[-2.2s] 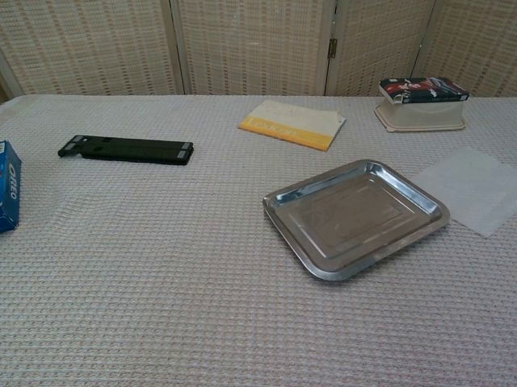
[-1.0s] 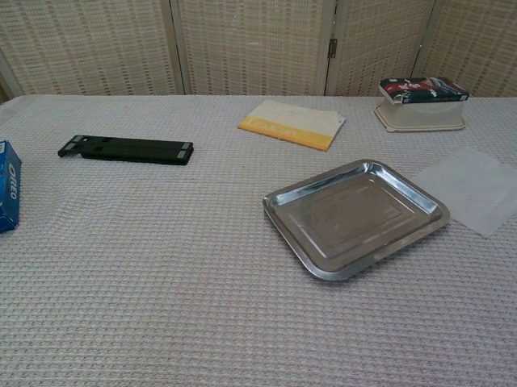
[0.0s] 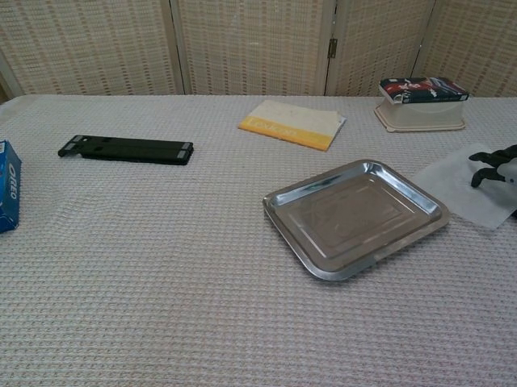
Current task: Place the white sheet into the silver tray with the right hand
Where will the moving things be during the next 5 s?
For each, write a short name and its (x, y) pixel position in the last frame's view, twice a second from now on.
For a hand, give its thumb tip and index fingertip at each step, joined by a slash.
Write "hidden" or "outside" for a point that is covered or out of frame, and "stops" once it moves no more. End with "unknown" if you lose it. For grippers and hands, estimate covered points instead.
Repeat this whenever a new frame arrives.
white paper sheet: (477, 184) (483, 192) (480, 168) (453, 135) (400, 157) (363, 196) (349, 208) (352, 210) stops
right robot hand: (511, 214)/(473, 186) (515, 218)/(515, 202) (515, 180)/(515, 163) (490, 152)/(488, 135) (438, 177)/(435, 161) (398, 218)/(397, 205) (387, 236)/(386, 223) (390, 236)/(391, 224) (387, 232)/(358, 179) (386, 230)/(340, 164) (387, 232)/(338, 174)

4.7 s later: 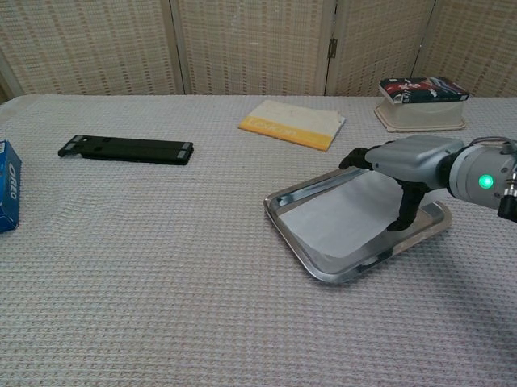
right robot hand: (388, 229)/(340, 168) (386, 234)/(337, 178) (380, 220)/(330, 160) (391, 222)/(339, 162) (398, 221)/(342, 156) (432, 227)/(371, 163) (461, 258)/(396, 203) (460, 277)/(397, 226) (457, 273)/(394, 222) (493, 219)/(453, 165) outside

